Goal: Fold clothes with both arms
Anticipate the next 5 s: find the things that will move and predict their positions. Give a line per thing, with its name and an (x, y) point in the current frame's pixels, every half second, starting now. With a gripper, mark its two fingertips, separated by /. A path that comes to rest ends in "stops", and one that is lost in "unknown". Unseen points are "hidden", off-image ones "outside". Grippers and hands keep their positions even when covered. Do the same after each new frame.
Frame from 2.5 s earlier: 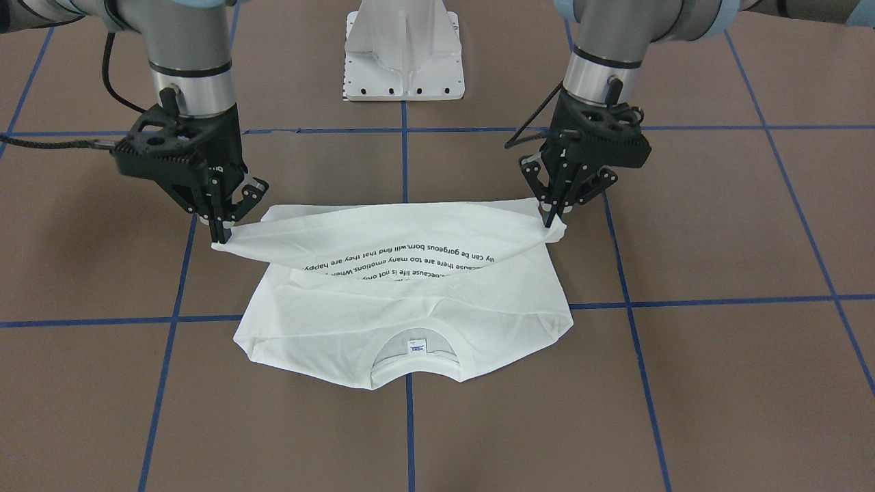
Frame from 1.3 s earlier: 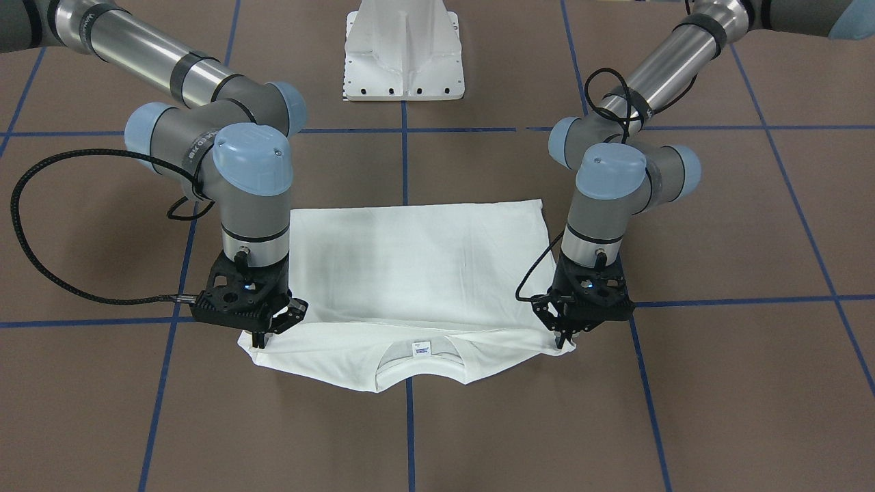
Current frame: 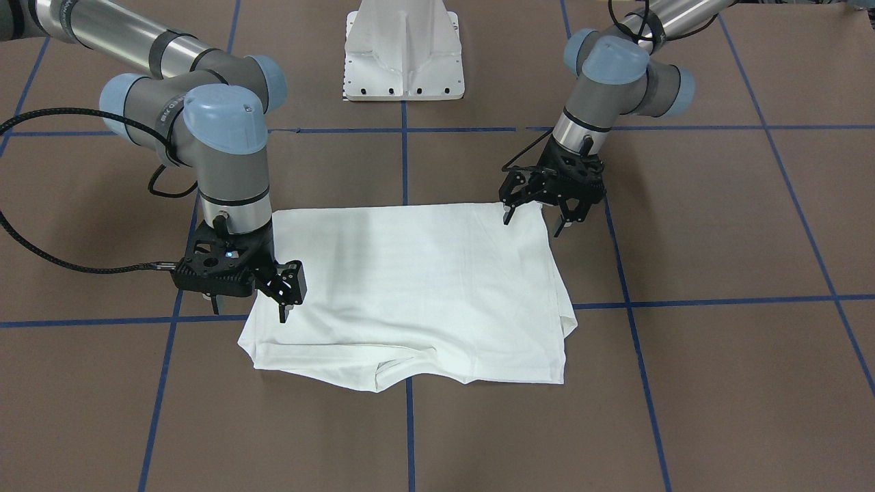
white T-shirt: (412, 294) (412, 294) (412, 294) (413, 294) (415, 295) (417, 295) (447, 302) (468, 307) stops
robot's left gripper: (553, 236)/(508, 224) (554, 222)/(511, 212) (541, 217)/(510, 209) (537, 213)/(516, 209) (543, 203)/(542, 203) (550, 207)/(550, 207) (617, 254)/(617, 254) (708, 374)/(708, 374) (710, 402)/(704, 401) (698, 330)/(655, 317) (638, 286)/(595, 270)
robot's right gripper: (282, 319)/(222, 311) (285, 316)/(226, 309) (287, 315)/(228, 307) (288, 314)/(229, 307) (291, 312)/(232, 305) (295, 309)/(237, 303) (303, 306)/(245, 300) (329, 292)/(273, 287) (341, 283)/(285, 278) stops

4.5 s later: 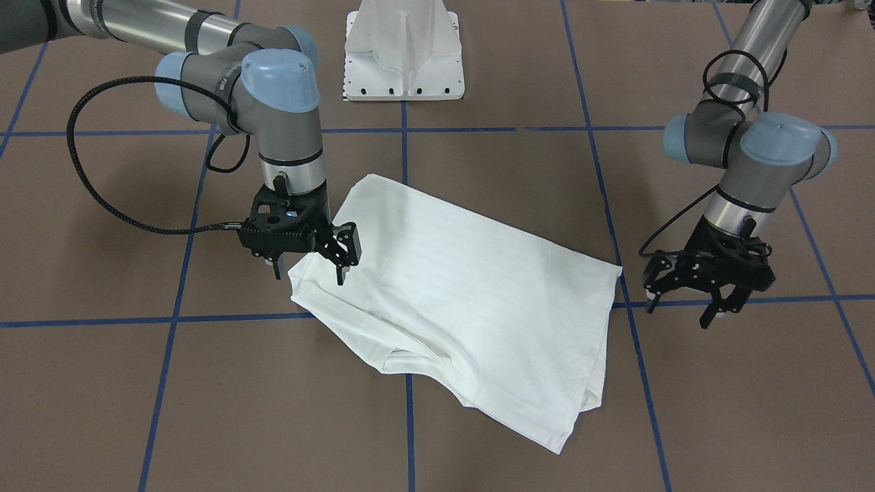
white T-shirt: (468, 307) (468, 307) (475, 309) (489, 312) (510, 324) (546, 351) stops
robot's left gripper: (698, 329)/(654, 316) (637, 286)/(595, 270) (615, 280)/(589, 270) (604, 276)/(602, 276) (674, 325)/(672, 324) (703, 419)/(701, 419) (722, 416)/(675, 405) (727, 397)/(666, 381) (726, 394)/(665, 378) stops
robot's right gripper: (339, 282)/(284, 277) (338, 280)/(283, 275) (337, 280)/(281, 275) (337, 280)/(281, 275) (341, 278)/(286, 273) (363, 263)/(309, 258) (413, 240)/(366, 231) (449, 240)/(410, 224) (447, 236)/(415, 222) (447, 232)/(417, 219) (443, 231)/(426, 224)

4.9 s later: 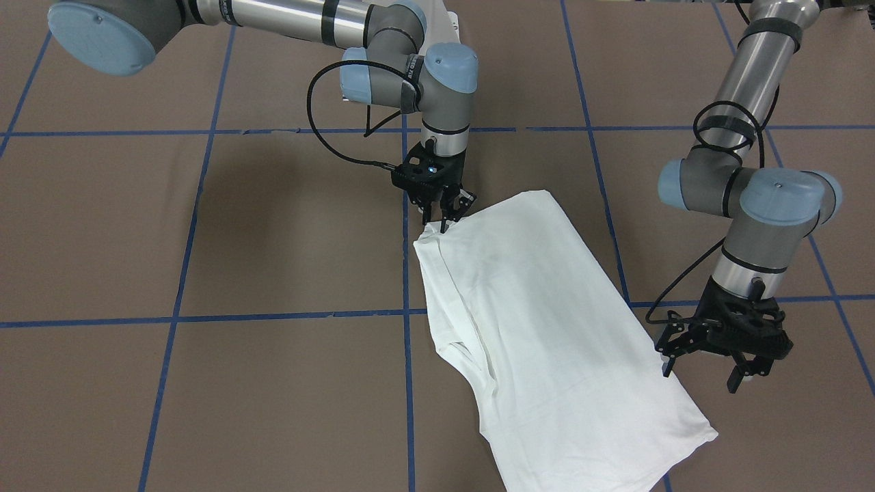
white T-shirt: (550, 353) (550, 353) (546, 351) (530, 345) (500, 324) (470, 303) (451, 289) stops
robot's right gripper: (444, 231)/(426, 223) (441, 234)/(425, 228) (430, 236)/(430, 236) (388, 246)/(388, 246) (325, 215)/(324, 215) (351, 163)/(351, 163) (371, 140)/(371, 140) (382, 146)/(357, 142) (386, 181)/(337, 181) (388, 217)/(340, 218) (377, 225)/(331, 225)

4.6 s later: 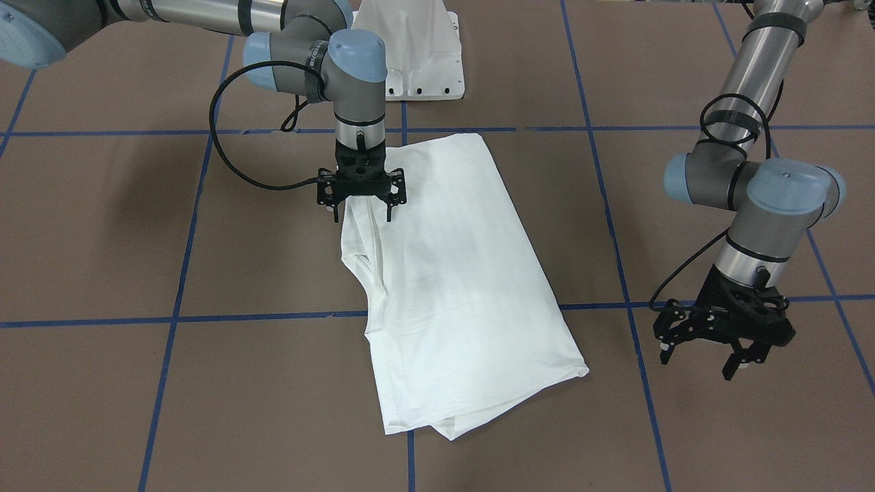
robot's left gripper: (723, 377)/(665, 362) (724, 376)/(666, 361) (723, 375)/(665, 360) (697, 327)/(644, 311) (608, 212)/(568, 194) (531, 161)/(500, 152) (499, 149)/(472, 143) (491, 151)/(464, 147) (488, 149)/(462, 145) (473, 149)/(471, 149) (470, 146)/(470, 146)
robot's right gripper: (386, 220)/(339, 221) (373, 226)/(326, 226) (331, 233)/(282, 234) (319, 227)/(266, 233) (312, 208)/(264, 216) (305, 202)/(260, 209) (305, 202)/(260, 209) (304, 204)/(259, 210) (304, 204)/(258, 210) (304, 205)/(258, 211) (323, 201)/(283, 200)

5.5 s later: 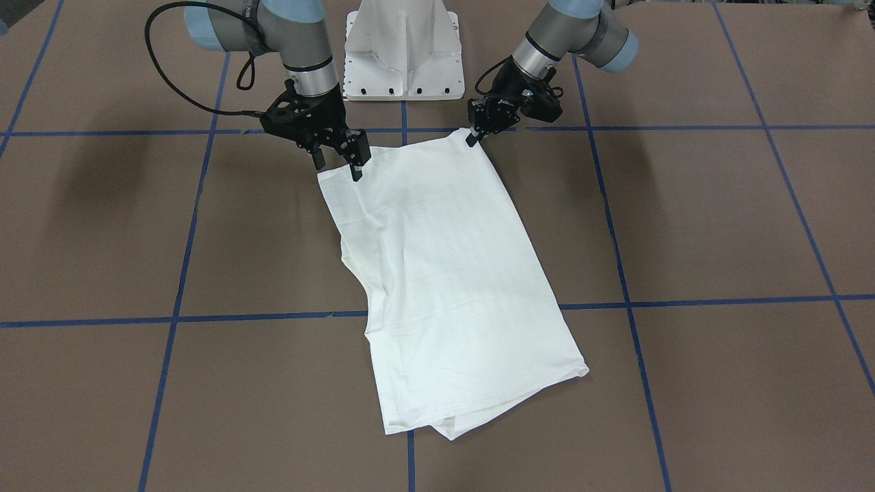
white T-shirt: (448, 284) (448, 284) (448, 284) (448, 284) (448, 284) (447, 276) (438, 239) (430, 202) (423, 173) (432, 204) (440, 226)
robot's left gripper: (470, 146)/(469, 145) (470, 146)/(469, 146) (470, 146)/(470, 146) (470, 145)/(469, 145) (470, 144)/(469, 144) (470, 144)/(469, 144) (467, 137)/(467, 137) (458, 85)/(458, 85) (462, 42)/(462, 42) (475, 109)/(474, 109) (507, 191)/(507, 191)
robot's right gripper: (357, 179)/(323, 168) (367, 164)/(339, 150) (371, 165)/(344, 150) (375, 166)/(349, 152) (376, 168)/(351, 154) (366, 166)/(361, 163) (361, 162)/(360, 161) (345, 100)/(344, 99) (346, 55)/(345, 54) (371, 120)/(370, 120) (398, 209)/(397, 208)

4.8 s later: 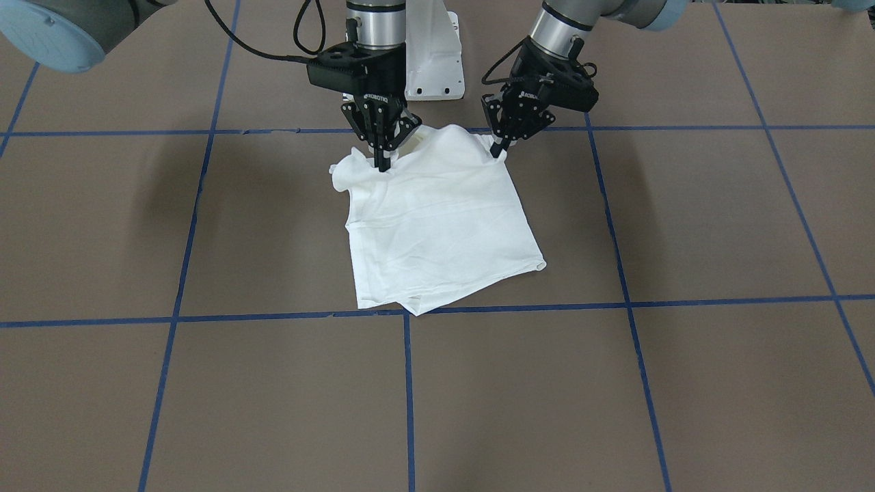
white T-shirt: (437, 221) (442, 232) (447, 243) (452, 253) stops
robot's left gripper: (496, 157)/(495, 157) (514, 227)/(513, 227) (529, 248)/(528, 248) (548, 249)/(519, 249) (558, 260)/(510, 259) (601, 283)/(549, 268) (633, 291)/(579, 273) (635, 291)/(581, 273) (636, 287)/(582, 270) (636, 284)/(582, 266) (639, 273)/(585, 255)
robot's right gripper: (383, 171)/(382, 171) (410, 250)/(409, 250) (403, 278)/(402, 278) (418, 288)/(396, 283) (428, 286)/(376, 274) (431, 280)/(381, 269) (439, 254)/(389, 250) (426, 246)/(380, 245) (410, 296)/(362, 290) (368, 346)/(316, 336) (374, 340)/(319, 333)

